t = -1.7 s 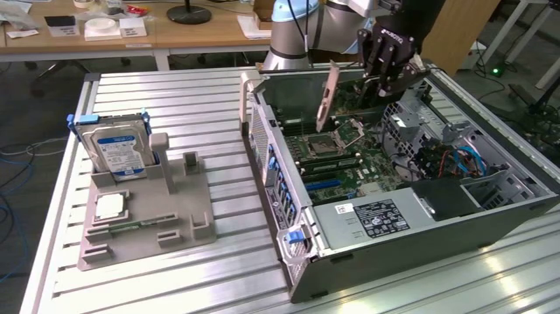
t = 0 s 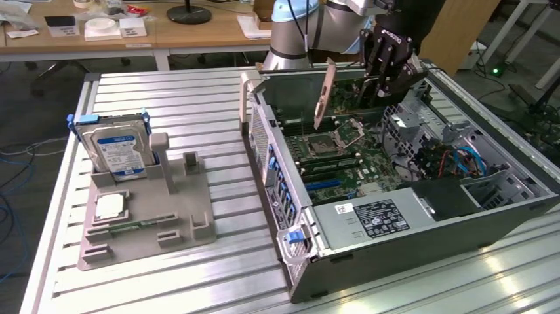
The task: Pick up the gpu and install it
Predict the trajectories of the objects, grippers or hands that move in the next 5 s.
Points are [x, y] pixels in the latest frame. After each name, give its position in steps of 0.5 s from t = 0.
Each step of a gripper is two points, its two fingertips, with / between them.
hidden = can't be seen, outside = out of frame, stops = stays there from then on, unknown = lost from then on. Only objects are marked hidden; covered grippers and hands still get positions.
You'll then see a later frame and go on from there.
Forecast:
green graphics card with metal bracket: [359, 96] [359, 96] [359, 96] [358, 96] [357, 97] [356, 98] [355, 99] [352, 103] [350, 107] [348, 111] [345, 115]
black robot gripper: [363, 104]/[361, 99] [363, 104]/[361, 99] [363, 104]/[361, 99] [362, 104]/[360, 100] [361, 105]/[359, 101] [360, 106]/[358, 101] [359, 107]/[357, 103] [356, 111]/[354, 107] [354, 115]/[351, 111] [352, 119]/[350, 114] [350, 122]/[348, 118]

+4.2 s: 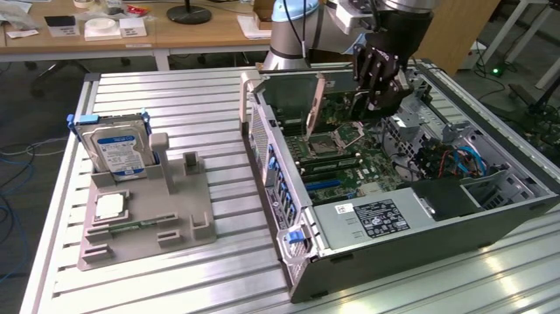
green graphics card with metal bracket: [349, 109] [347, 113] [344, 116] [342, 120] [340, 123] [338, 126] [338, 131] [336, 135] [335, 138] [334, 141] [333, 143]
black robot gripper: [353, 117]/[351, 113] [352, 120]/[349, 116] [350, 123]/[347, 119] [347, 126]/[345, 122] [345, 130]/[342, 125] [344, 133]/[341, 129] [343, 138]/[340, 133] [342, 142]/[339, 138] [341, 145]/[338, 141] [339, 148]/[337, 143] [338, 150]/[335, 146]

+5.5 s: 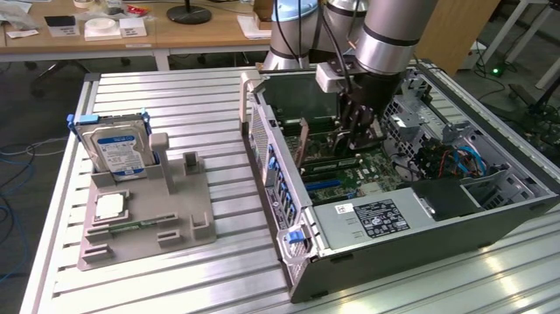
green graphics card with metal bracket: [332, 146] [330, 148] [329, 151] [328, 153] [327, 155] [326, 157] [324, 160] [323, 162] [322, 164] stops
black robot gripper: [337, 153]/[334, 148] [336, 155]/[333, 150] [334, 157]/[332, 153] [333, 159]/[331, 155] [332, 161]/[329, 157] [331, 163]/[328, 159] [330, 165]/[327, 161] [328, 167]/[326, 163] [327, 169]/[325, 165] stops

